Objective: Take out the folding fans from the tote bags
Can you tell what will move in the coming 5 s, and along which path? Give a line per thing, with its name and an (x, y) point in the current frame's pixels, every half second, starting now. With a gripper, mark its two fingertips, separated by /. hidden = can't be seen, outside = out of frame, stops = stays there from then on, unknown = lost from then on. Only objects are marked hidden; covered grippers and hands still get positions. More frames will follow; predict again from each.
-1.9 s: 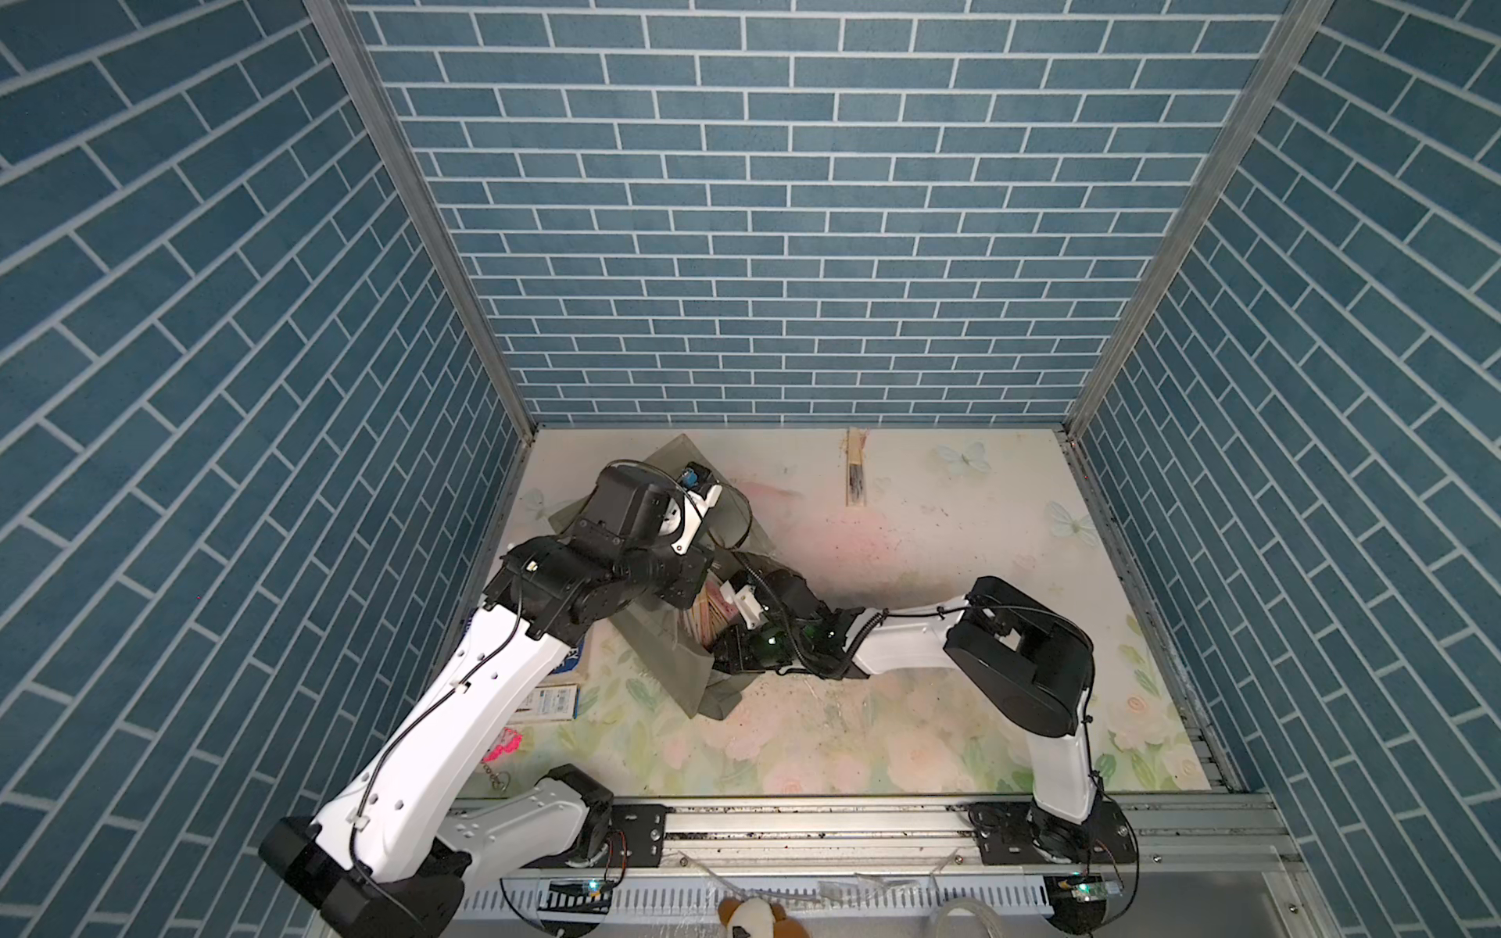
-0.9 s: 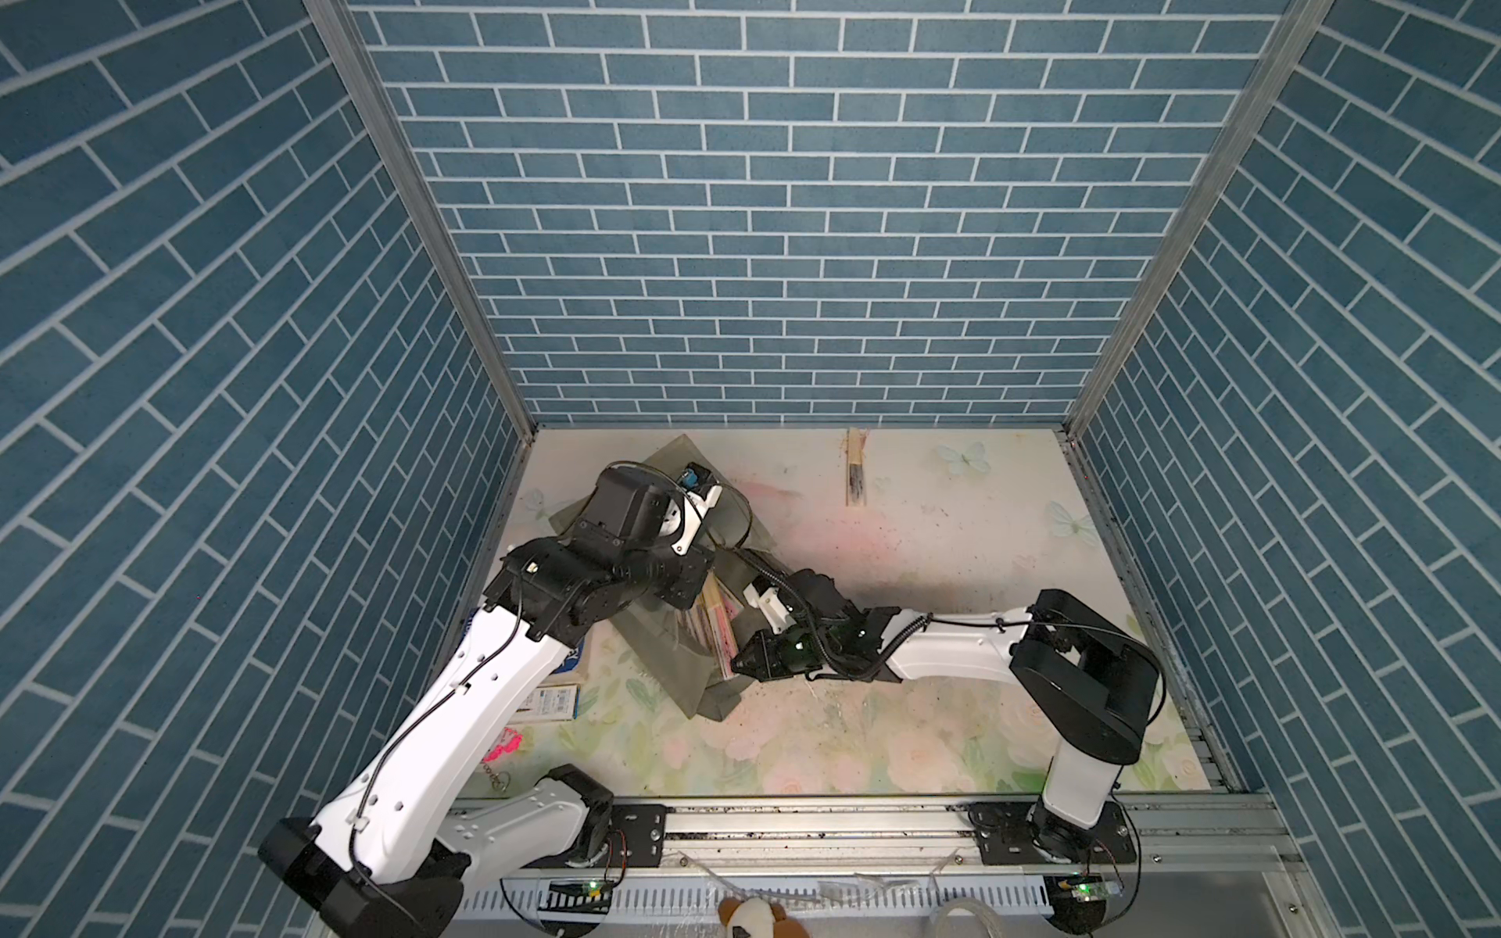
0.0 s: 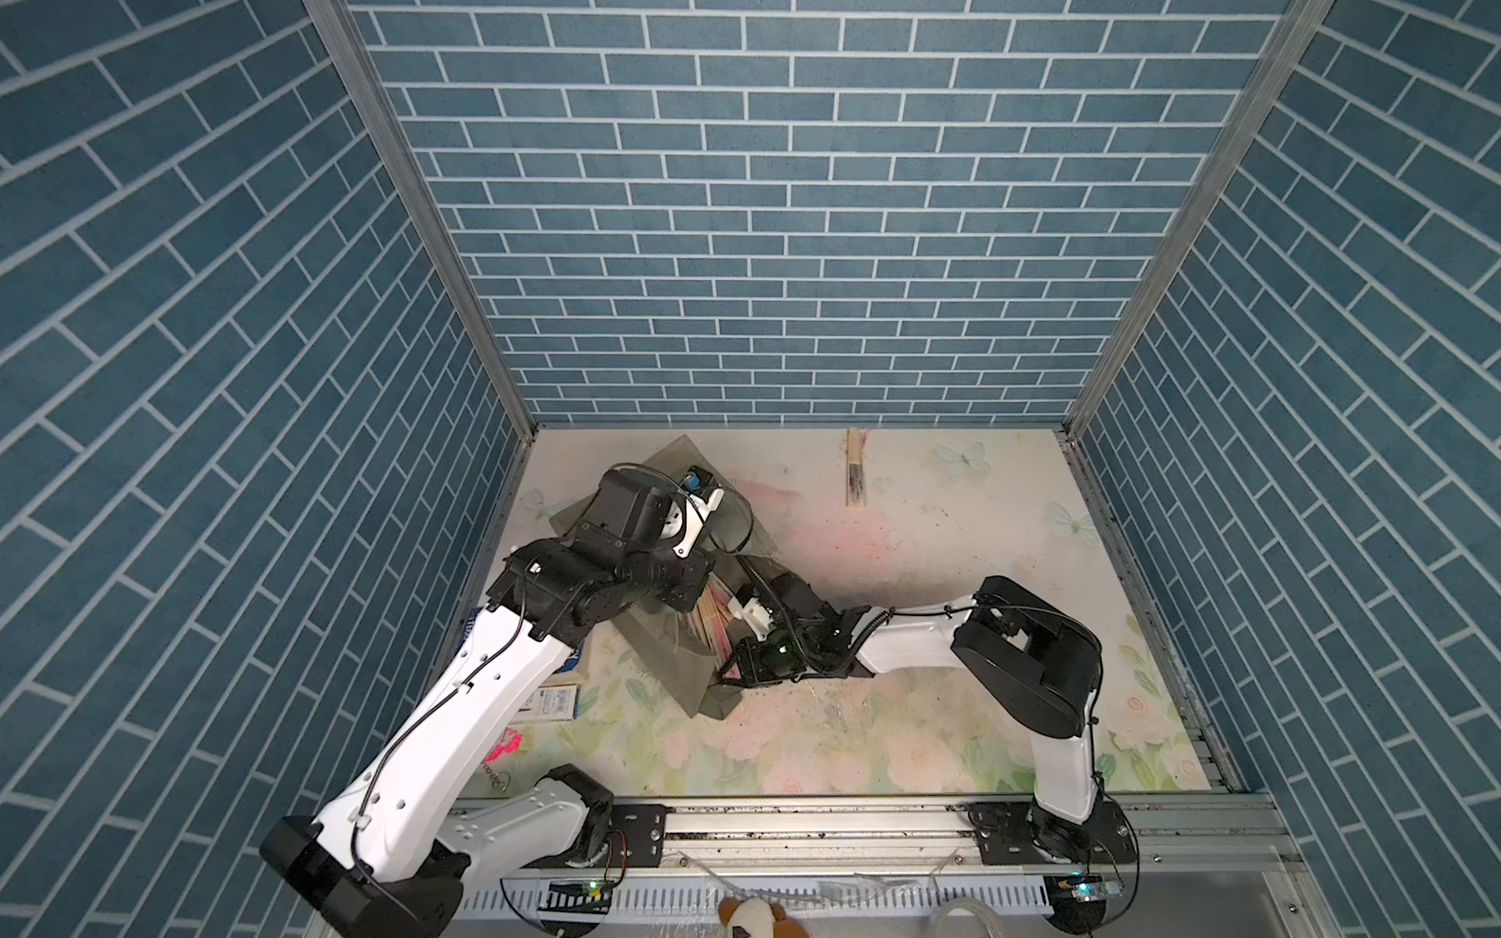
pink bamboo folding fan: (713, 624) (720, 625) (731, 628) (770, 645) (803, 647) (828, 628) (844, 586) (873, 500) (898, 445) (892, 447) (877, 460)
robot's right gripper: (719, 677)/(728, 677) (723, 676)/(726, 676) (745, 680)/(748, 679) (797, 714)/(799, 712) (831, 722)/(833, 719) (845, 722)/(847, 718) (855, 660)/(857, 657) (861, 572)/(864, 571) (892, 491)/(895, 492) (880, 487)/(883, 488) (870, 502)/(872, 504)

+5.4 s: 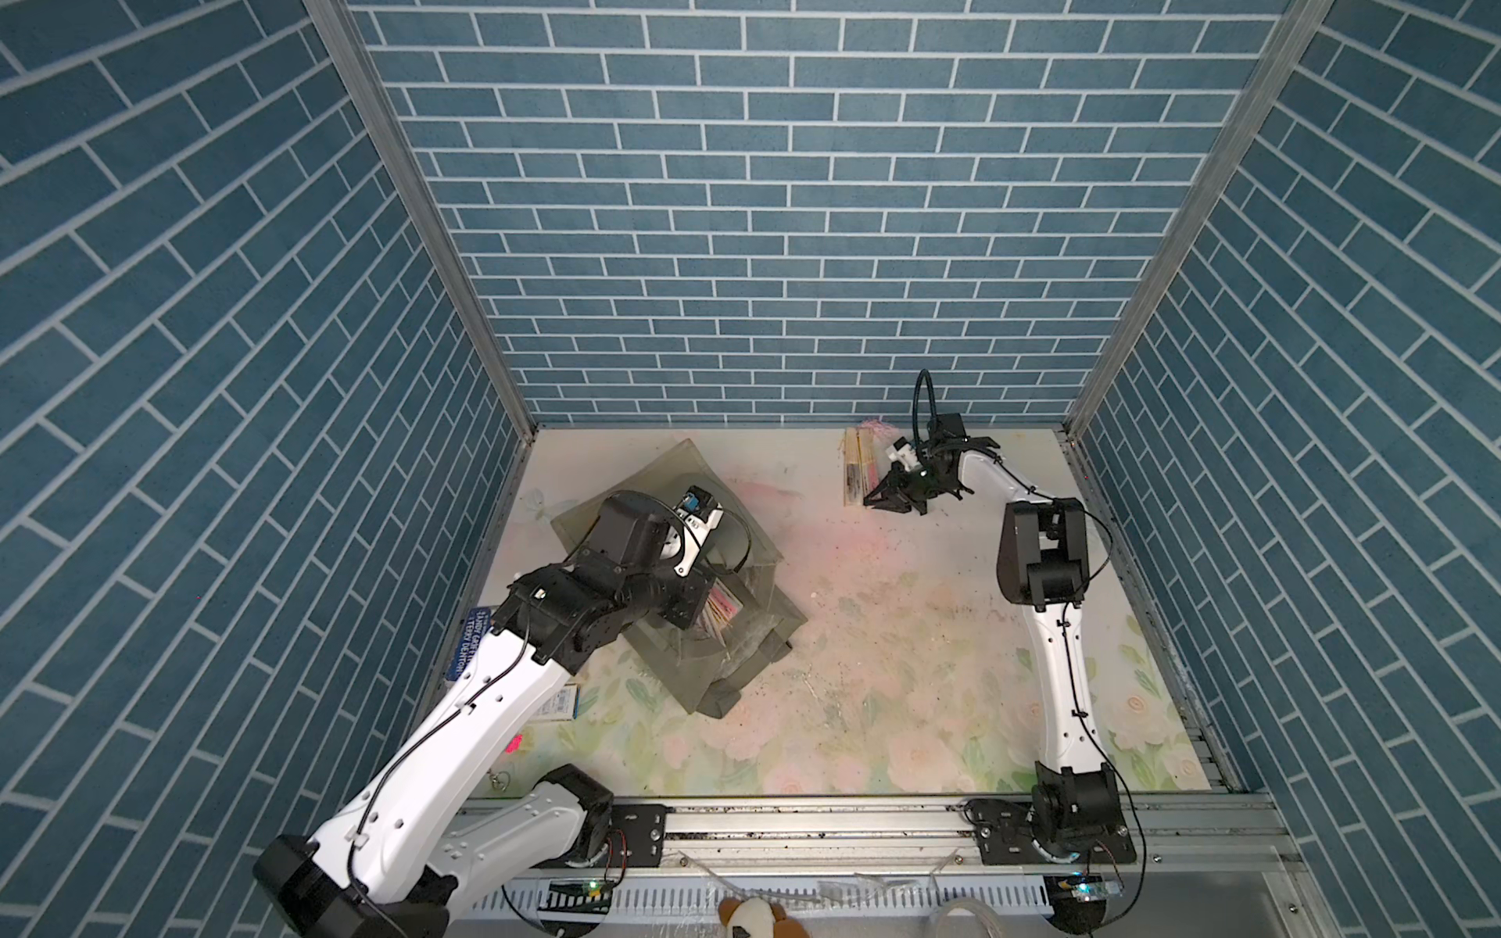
robot's right gripper: (863, 503)/(865, 505) (859, 497)/(870, 505) (878, 499)/(893, 506) (901, 507)/(911, 512) (888, 554)/(897, 555) (857, 612)/(863, 607) (802, 674)/(806, 664) (771, 686)/(774, 676) (742, 656)/(745, 648) (736, 636)/(741, 627) (714, 632)/(725, 623)

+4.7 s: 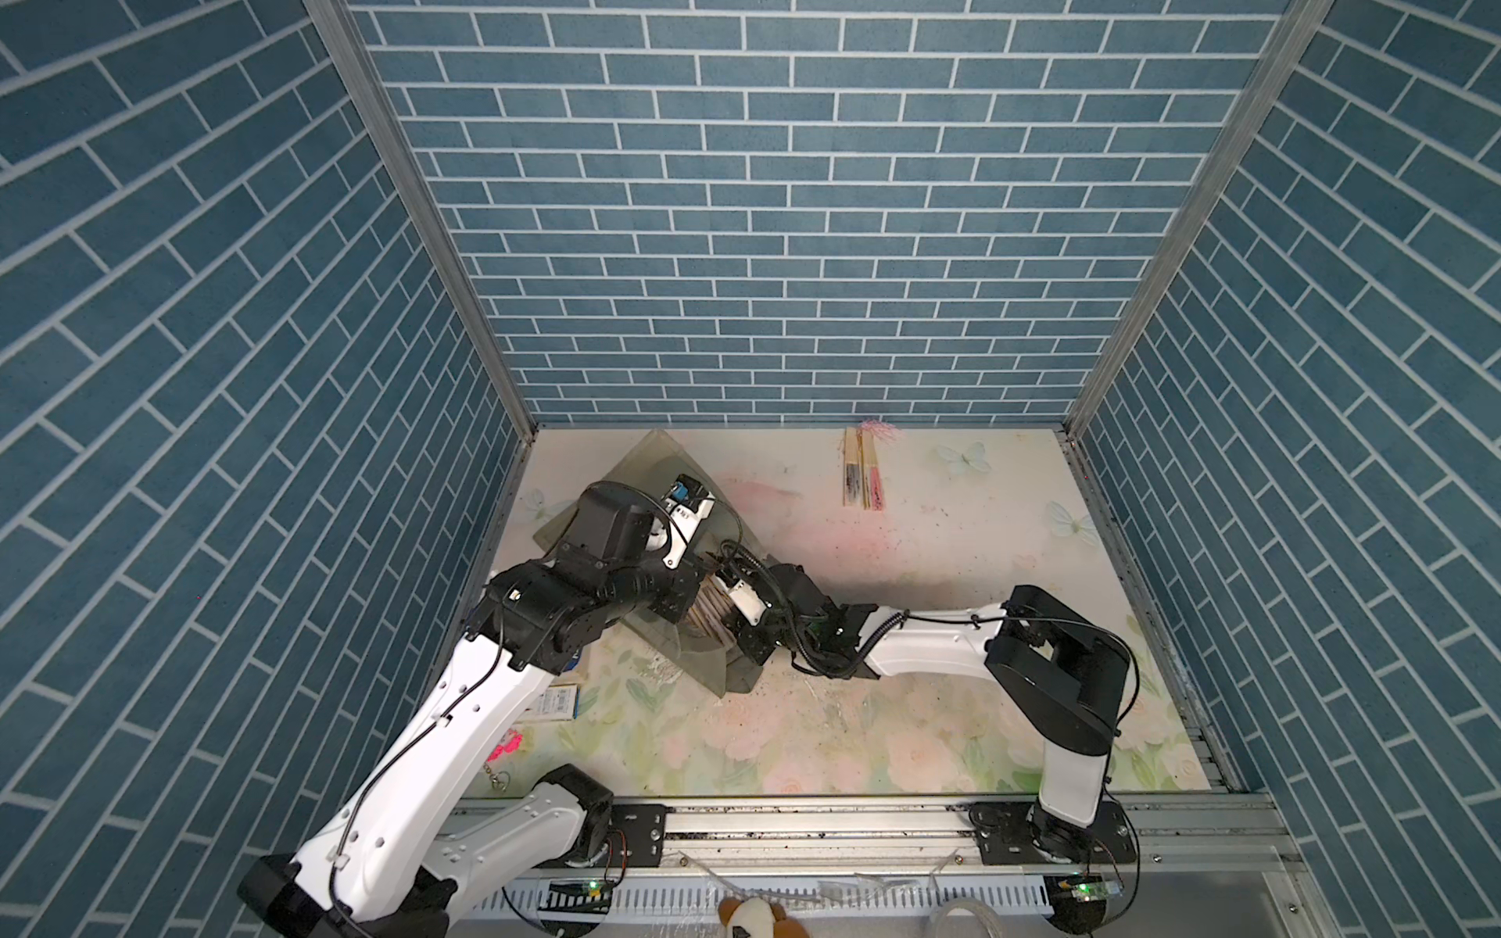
olive green tote bag: (659, 563) (662, 567) (667, 573) (672, 579) (675, 583) stops
bamboo folding fan with pink tassel: (708, 605) (707, 608) (704, 612) (702, 615) (701, 619) (701, 619) (701, 621) (704, 621) (711, 622) (722, 627) (739, 629)
robot's right gripper: (722, 624)/(730, 614) (716, 641)/(728, 631) (719, 654)/(728, 636) (694, 630)/(708, 618) (702, 648)/(719, 639) (696, 657)/(711, 650) (692, 665)/(707, 661) (703, 669)/(707, 667) (719, 670)/(723, 669) (739, 677)/(743, 675) (754, 672)/(758, 669)

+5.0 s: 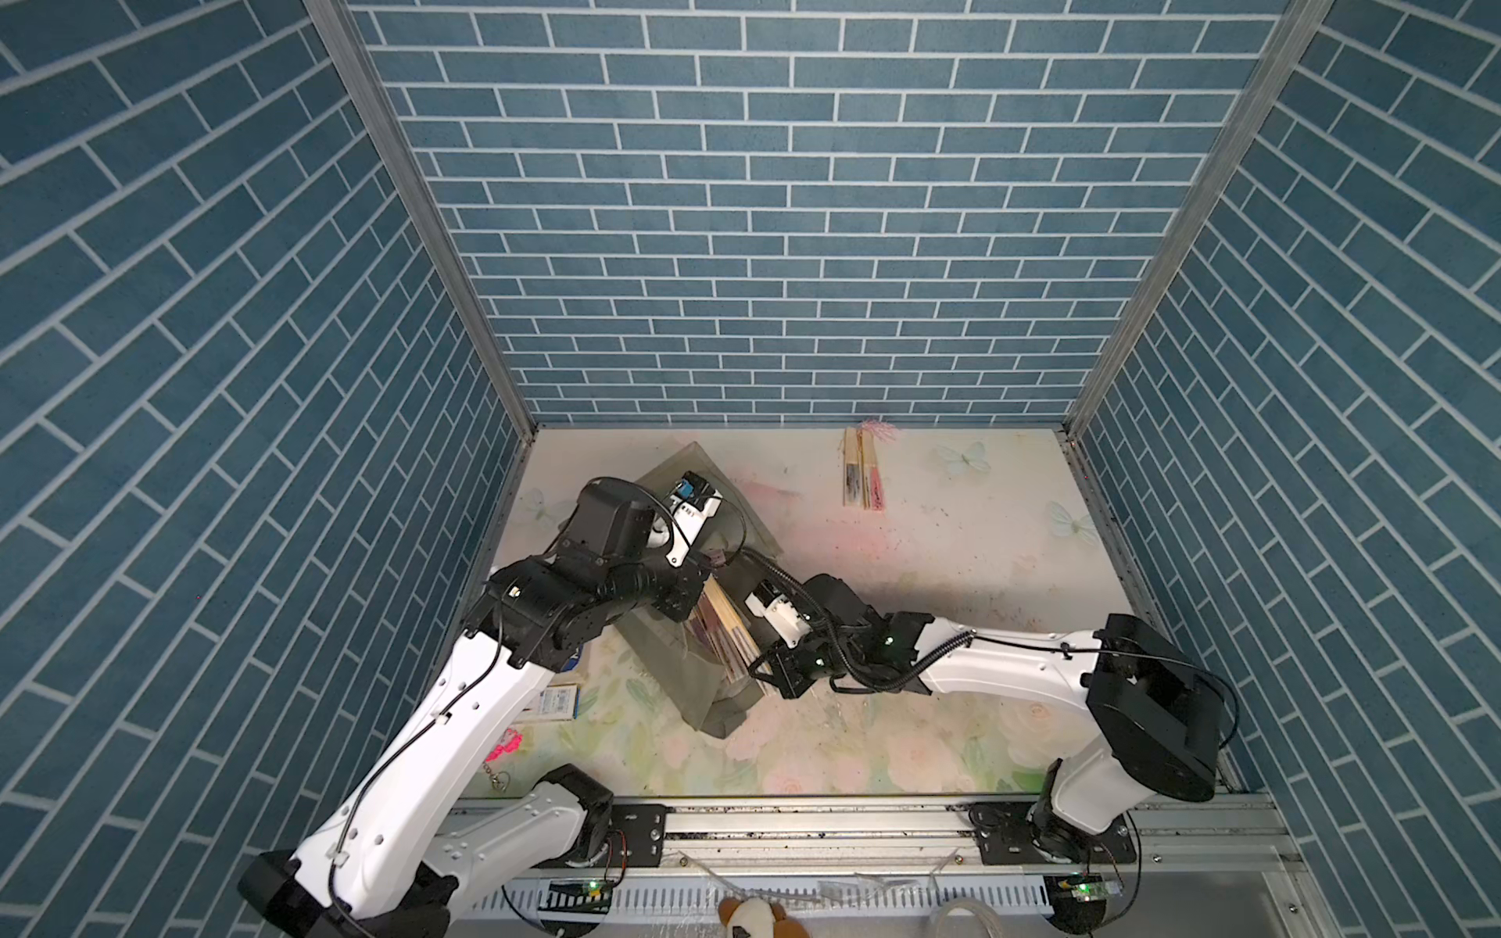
bamboo folding fan with pink tassel: (736, 628) (774, 633) (808, 619) (842, 605) (868, 506) (898, 443) (902, 448) (890, 463) stops
robot's right gripper: (753, 670)/(756, 667) (802, 688)/(805, 684) (841, 702)/(843, 697) (865, 684)/(868, 679) (871, 553)/(875, 551) (899, 476)/(903, 476) (891, 485)/(894, 486) (885, 495)/(887, 496) (881, 488)/(888, 493) (886, 486)/(901, 493) (910, 486)/(922, 492)

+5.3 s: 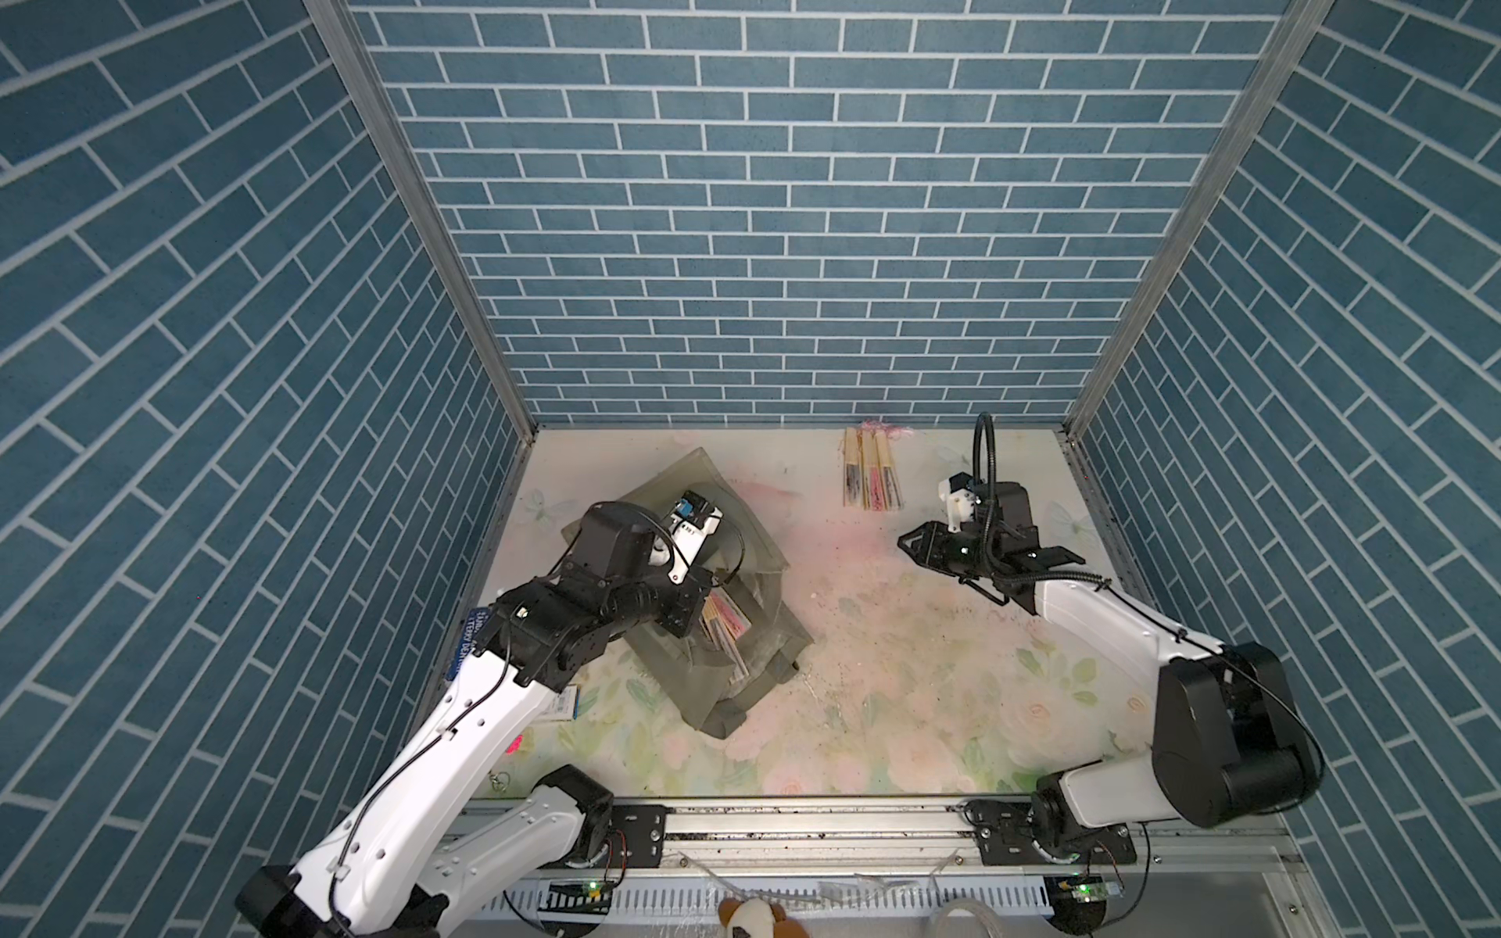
olive green tote bag: (685, 593) (685, 593) (685, 593) (684, 593) (680, 591) (675, 582) (673, 577) (666, 568) stops
pale bamboo folding fan: (722, 633) (722, 633) (722, 633) (722, 632) (718, 628) (718, 619) stops
robot's right gripper: (898, 544)/(909, 548) (864, 637)/(871, 635) (791, 687)/(797, 679) (750, 686)/(754, 681) (730, 663)/(736, 655) (733, 658)/(746, 646) (737, 653)/(752, 640) (733, 635)/(753, 621) (725, 638)/(744, 627) (725, 648)/(743, 635) (735, 632)/(756, 620)

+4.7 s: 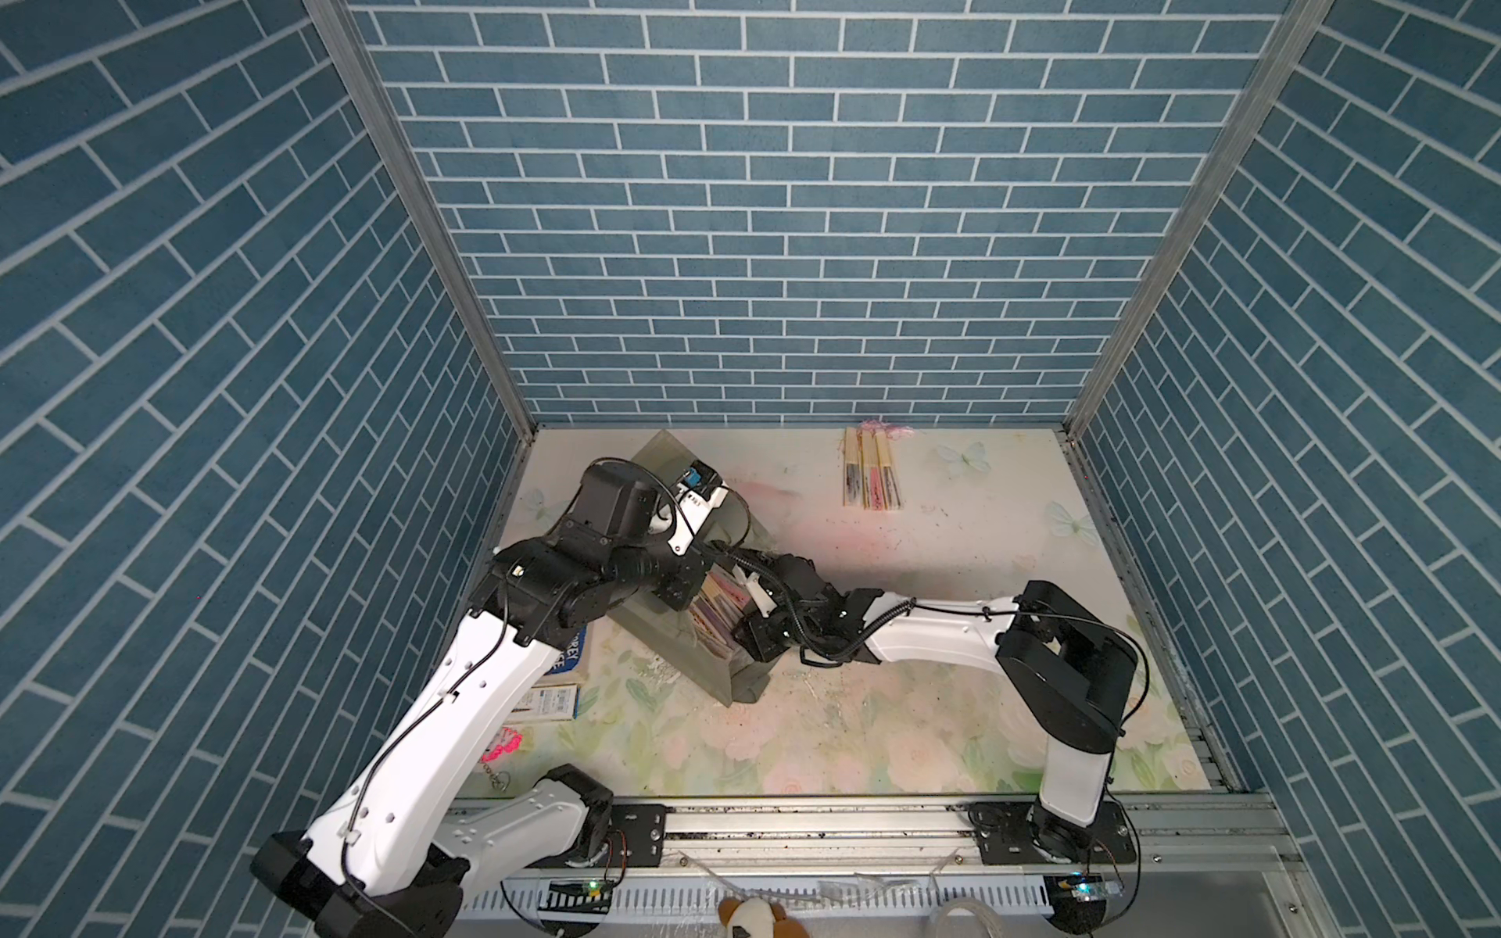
olive green tote bag: (666, 565) (671, 569) (675, 576) (678, 579) (678, 579) (678, 586) stops
pale bamboo folding fan: (715, 610) (719, 610) (722, 614) (727, 619) (725, 619) (720, 621) (716, 622) (730, 629) (735, 637) (730, 635) (746, 628)
robot's right gripper: (736, 633)/(756, 621) (726, 636)/(747, 627) (732, 639)/(751, 632) (746, 626)/(766, 615) (738, 641)/(754, 636) (729, 654)/(738, 652) (720, 657)/(723, 657) (749, 647)/(751, 647) (753, 675)/(761, 671) (748, 676)/(752, 674) (783, 683)/(786, 680)

